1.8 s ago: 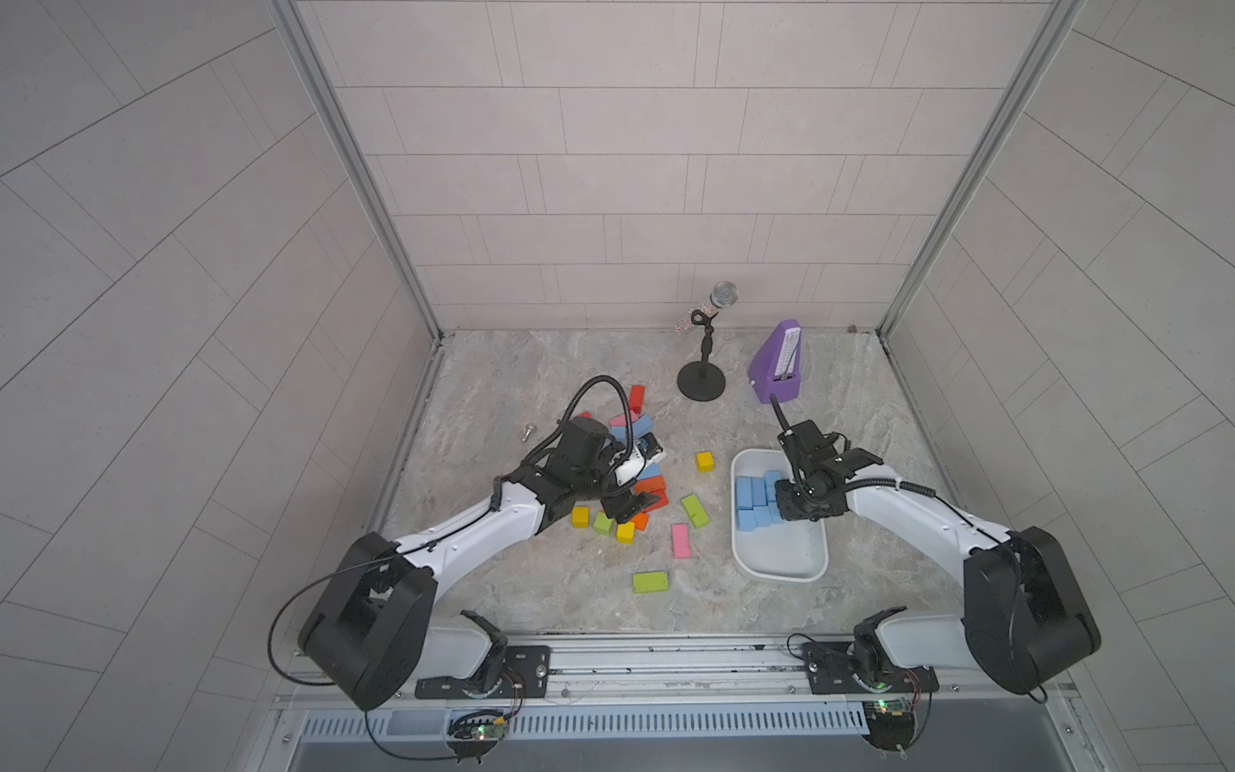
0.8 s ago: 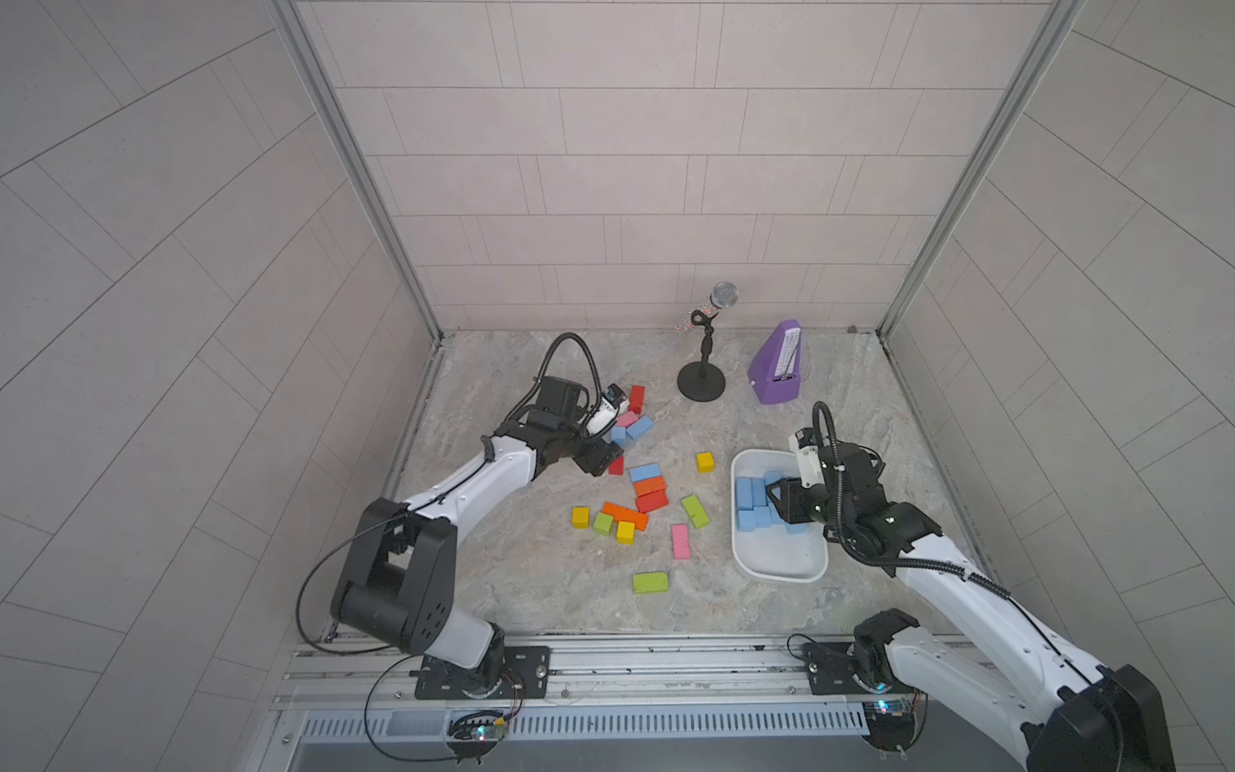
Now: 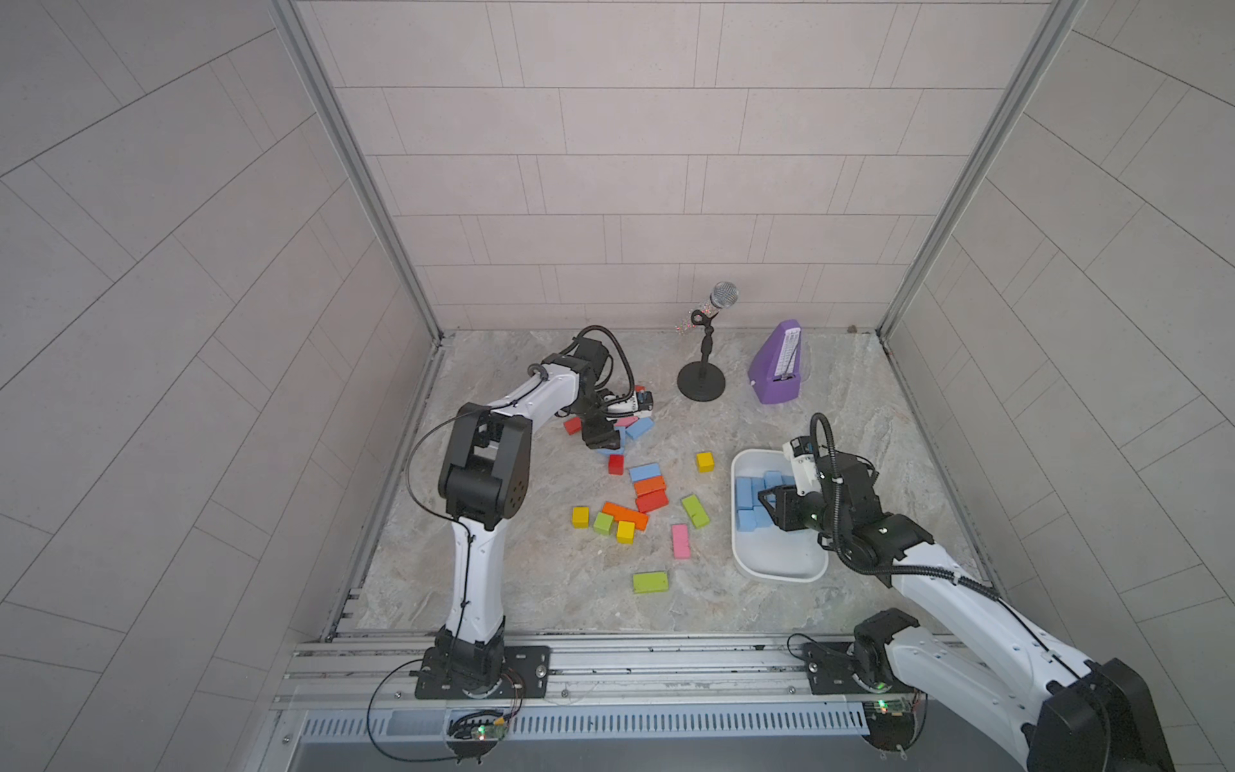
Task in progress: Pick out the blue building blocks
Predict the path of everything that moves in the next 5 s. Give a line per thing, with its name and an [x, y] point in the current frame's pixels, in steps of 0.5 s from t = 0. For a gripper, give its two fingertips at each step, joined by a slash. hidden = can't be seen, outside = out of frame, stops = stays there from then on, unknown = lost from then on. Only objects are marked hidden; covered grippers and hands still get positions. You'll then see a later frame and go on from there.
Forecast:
small blue cube: [617, 434] [621, 438] [621, 442] [628, 461] [648, 473] [654, 475] [699, 487] [754, 502] hidden hidden hidden
left gripper: [617, 446]/[614, 428] [619, 446]/[617, 434] [617, 450]/[617, 438] [627, 472]/[624, 459] [646, 484]/[644, 471] [652, 489]/[648, 470] [656, 493]/[648, 473] [662, 496]/[648, 479] [660, 497]/[647, 480] [658, 498]/[646, 481] [649, 485]/[636, 469]
right gripper: [772, 517]/[758, 494] [772, 517]/[758, 494] [770, 517]/[756, 494] [711, 503]/[698, 484] [666, 492]/[659, 476] [658, 487]/[654, 475] [701, 495]/[694, 481] [754, 506]/[745, 488] [765, 524]/[758, 505] [774, 538]/[768, 516] [766, 528]/[757, 500]

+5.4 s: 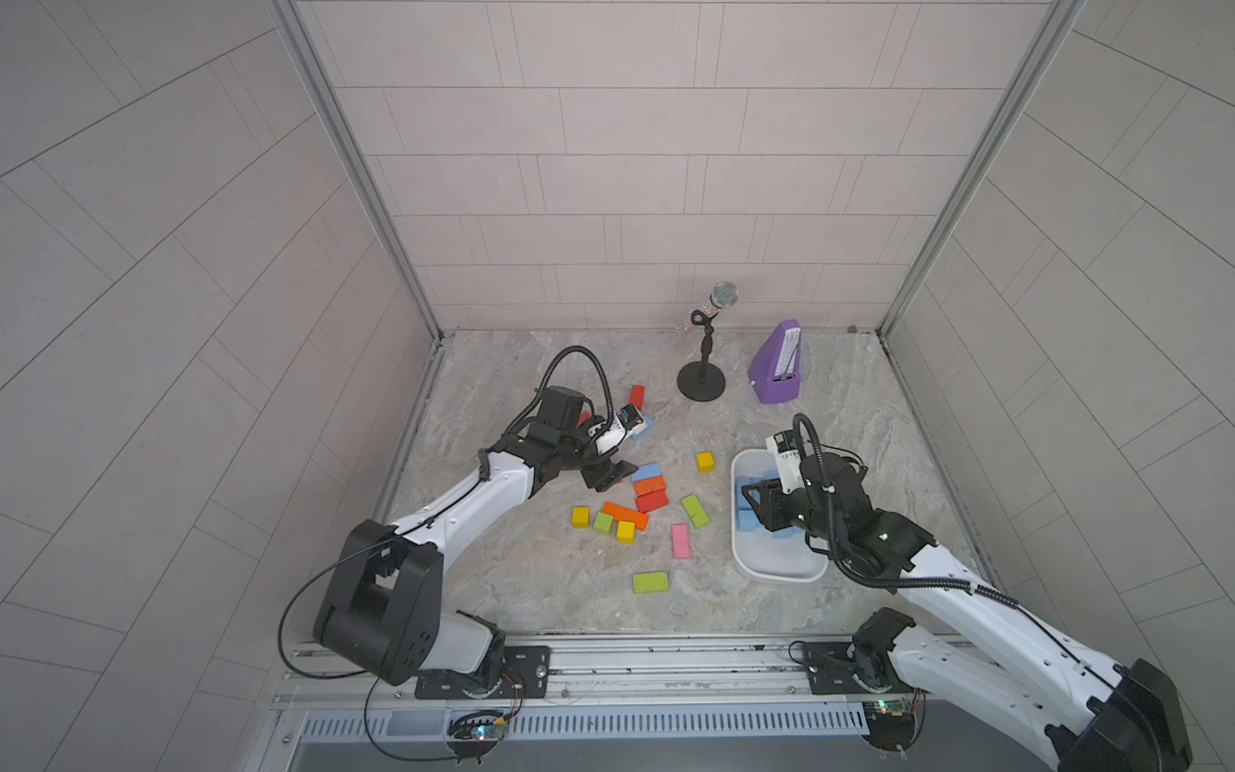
blue rectangular block: hidden hidden [606, 459] [609, 457] [612, 452] [614, 444] [633, 440] [673, 459] [678, 467] [712, 474] [766, 485]
left gripper: [637, 467]/[621, 454] [595, 473]/[597, 455] [591, 462]/[606, 448] [597, 455]/[612, 446] [599, 453]/[611, 445] [609, 451]/[609, 441] [637, 453]/[629, 442] [677, 481]/[670, 463] [679, 491]/[673, 464] [677, 484]/[666, 449] [671, 467]/[649, 435]
right gripper: [756, 513]/[743, 488] [744, 517]/[730, 495] [741, 516]/[728, 493] [744, 520]/[729, 499] [743, 516]/[729, 495] [739, 506]/[732, 486] [718, 483]/[735, 466] [679, 479]/[687, 450] [673, 472]/[678, 450] [707, 476]/[707, 458] [762, 495]/[753, 478]

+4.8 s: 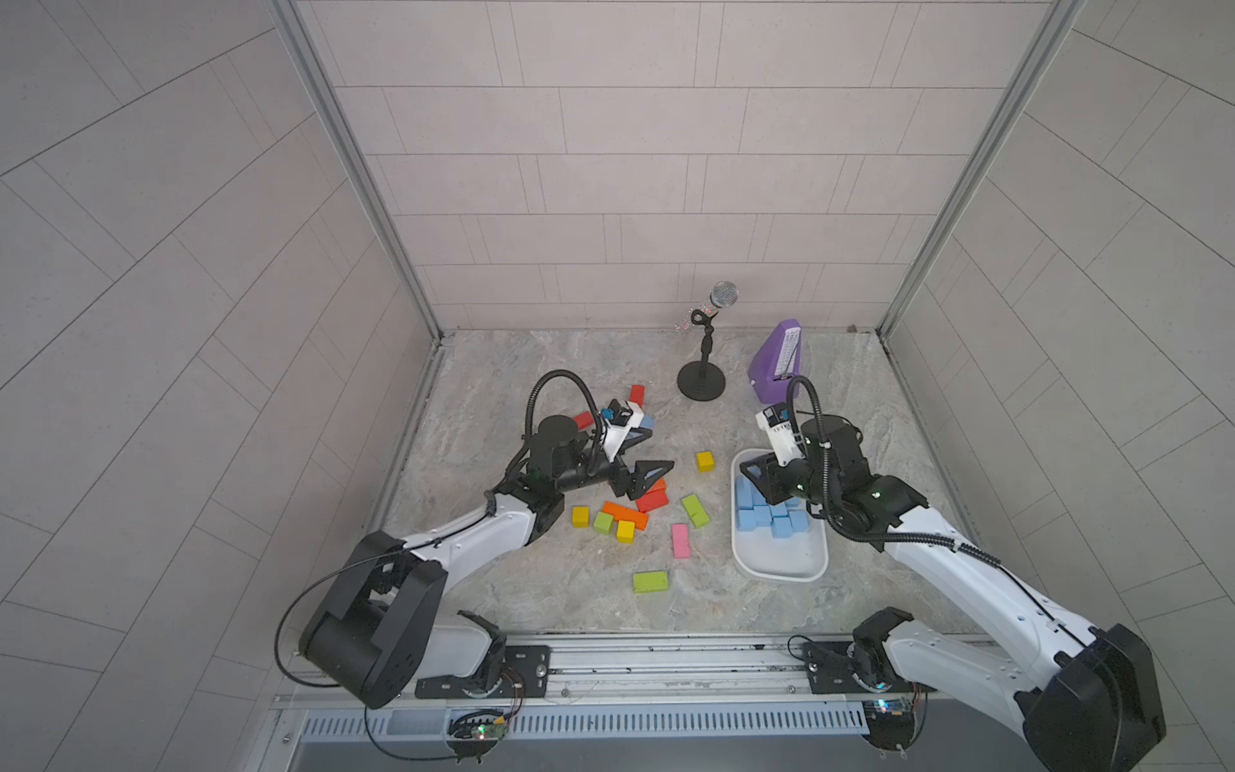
blue rectangular block: [756, 475] [782, 500] hidden [795, 494] [797, 499] hidden hidden hidden hidden hidden hidden
left gripper: [673, 465]/[652, 432] [668, 469]/[645, 440] [668, 469]/[645, 440] [668, 471]/[645, 442] [668, 471]/[645, 442] [658, 459]/[638, 436] [645, 445]/[630, 429] [643, 444]/[627, 428] [653, 429]/[636, 416] [654, 427]/[643, 417] [645, 438]/[635, 428]
right gripper: [753, 482]/[741, 467] [776, 513]/[772, 494] [782, 505]/[777, 483] [783, 490]/[778, 470] [782, 486]/[776, 461] [774, 490]/[765, 465] [765, 494]/[752, 472] [766, 501]/[752, 480] [766, 502]/[753, 481] [766, 502]/[753, 481] [754, 475]/[772, 467]

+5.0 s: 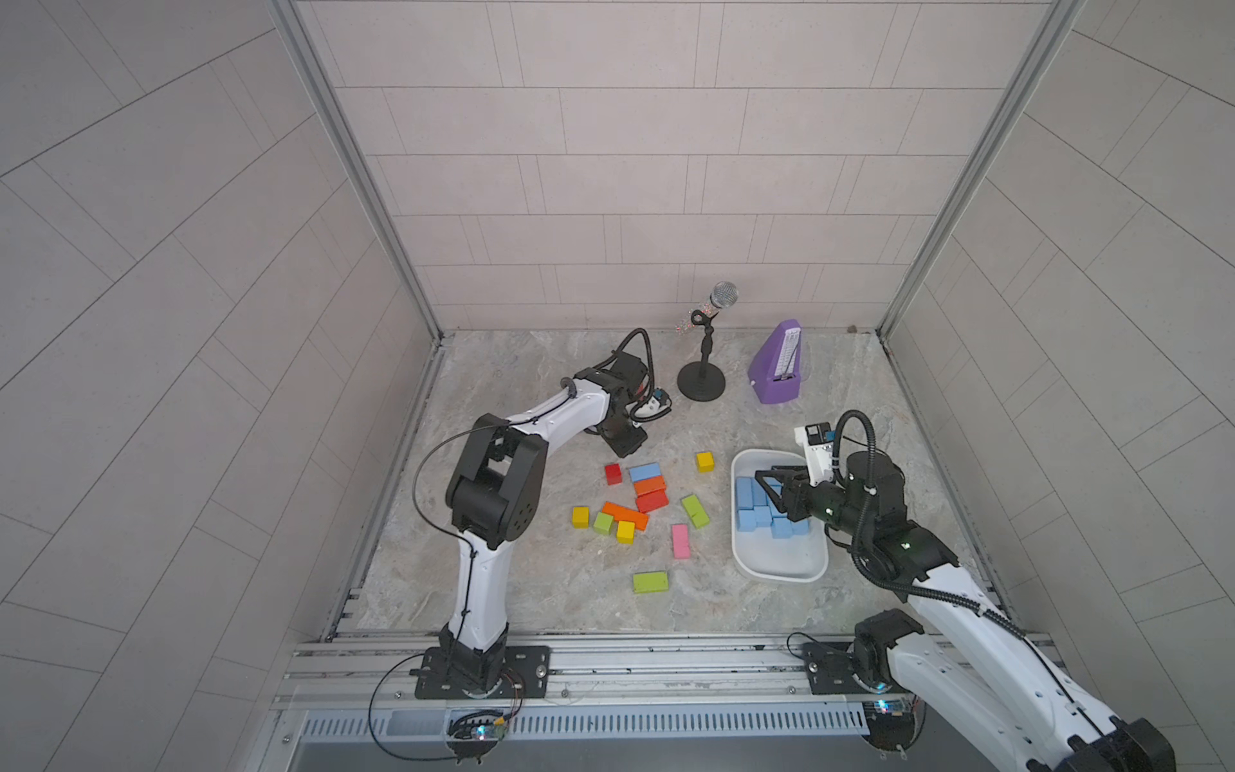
blue rectangular block: hidden [650, 446] [666, 446] [668, 452] [669, 457] [697, 453] [751, 482] hidden [772, 486] stops
left gripper: [645, 438]/[635, 428] [652, 459]/[645, 446] [669, 462]/[660, 446] [669, 469]/[662, 450] [671, 477]/[663, 455] [675, 477]/[667, 445] [675, 458]/[655, 433] [672, 457]/[649, 435] stops
right gripper: [754, 475]/[772, 467] [716, 482]/[735, 467] [687, 476]/[703, 450] [669, 475]/[680, 443] [664, 469]/[672, 447] [689, 455]/[704, 438] [749, 496]/[745, 479] [768, 505]/[762, 481] [760, 493]/[755, 472] [756, 492]/[749, 463] [756, 490]/[753, 461]

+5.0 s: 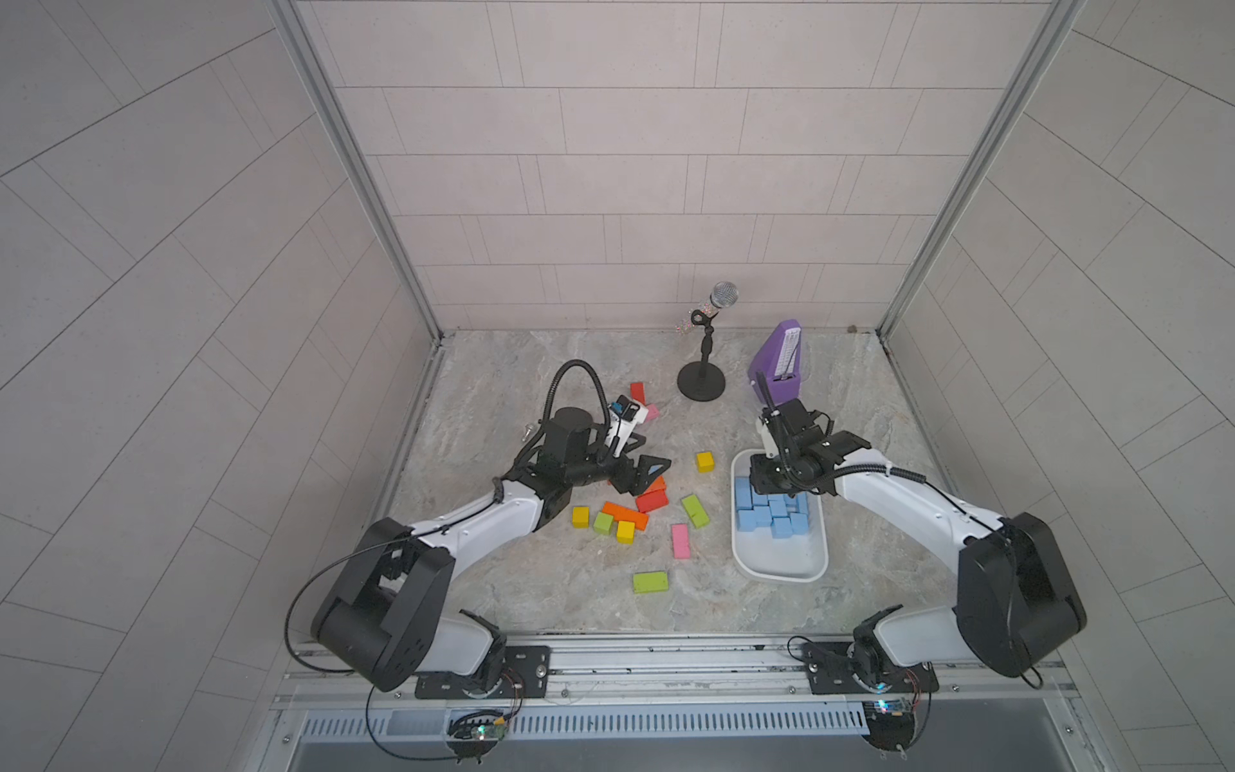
blue rectangular block: hidden [645, 471] [645, 471] [650, 467] [652, 465] [658, 459] [664, 457] [668, 461] [673, 464] [690, 465] [775, 473]
left gripper: [671, 461]/[646, 438] [637, 484]/[629, 467] [635, 484]/[633, 463] [643, 477]/[641, 459] [646, 473]/[645, 459] [656, 470]/[649, 457] [664, 471]/[655, 457] [669, 477]/[661, 461] [674, 483]/[666, 464] [678, 494]/[671, 456] [681, 481]/[664, 449]
right gripper: [756, 490]/[753, 461] [766, 504]/[753, 481] [764, 502]/[751, 479] [764, 504]/[751, 482] [768, 508]/[754, 486] [739, 494]/[746, 477] [714, 485]/[731, 468] [694, 482]/[705, 461] [674, 479]/[679, 453] [684, 468]/[694, 447] [775, 482]/[770, 463]

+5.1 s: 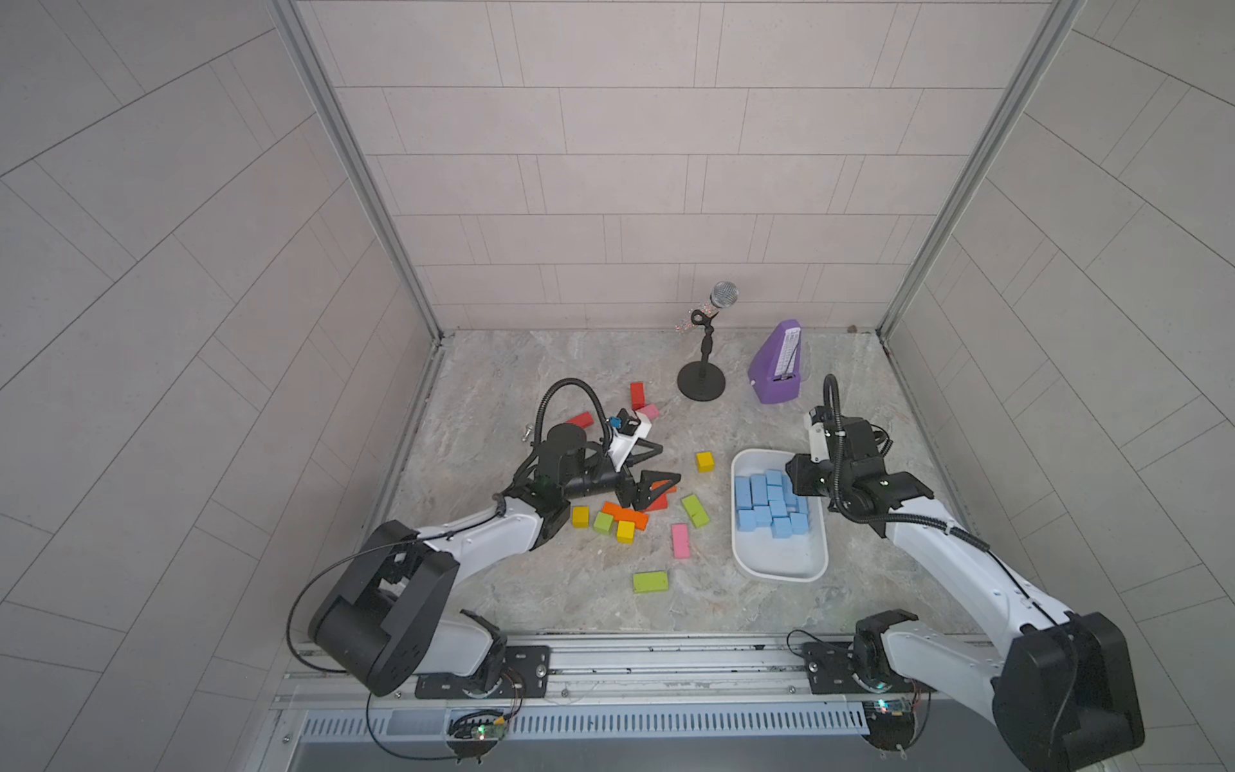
small blue cube: [782, 527] [782, 527] [782, 527] [782, 527] [782, 527] [782, 527] [780, 529] [780, 529] [770, 529] [743, 533] [743, 533]
blue rectangular block: [797, 500] [797, 500] [797, 500] [797, 500] [797, 500] [797, 500] [795, 500] [795, 500] [785, 500] [754, 500] [754, 500]
blue rectangular block: [772, 484] [772, 484] [772, 484] [772, 484] [772, 484] [772, 484] [766, 482] [766, 482] [758, 483] [726, 486] [726, 486]
blue rectangular block: [795, 475] [789, 484] [789, 486] [791, 488] [789, 492] [789, 492] [787, 494] [786, 494] [775, 494] [745, 496] [745, 496]
white plastic tray: [778, 515] [778, 515] [778, 515] [778, 515] [778, 515] [778, 515] [776, 517] [776, 517] [766, 518] [737, 523] [737, 523]
left gripper: [681, 477]/[662, 448] [679, 481]/[662, 452] [679, 481]/[662, 452] [679, 479]/[662, 452] [679, 479]/[662, 452] [679, 479]/[662, 452] [679, 479]/[662, 452] [679, 475]/[660, 448] [675, 468]/[653, 443] [654, 446]/[629, 427] [558, 409]/[542, 409]
right gripper: [797, 486]/[787, 467] [787, 484]/[785, 463] [787, 486]/[783, 465] [791, 486]/[789, 461] [787, 494]/[783, 467] [787, 496]/[783, 467] [783, 496]/[780, 467] [800, 494]/[797, 469] [776, 503]/[779, 480] [751, 500]/[754, 477] [809, 463]/[810, 442]

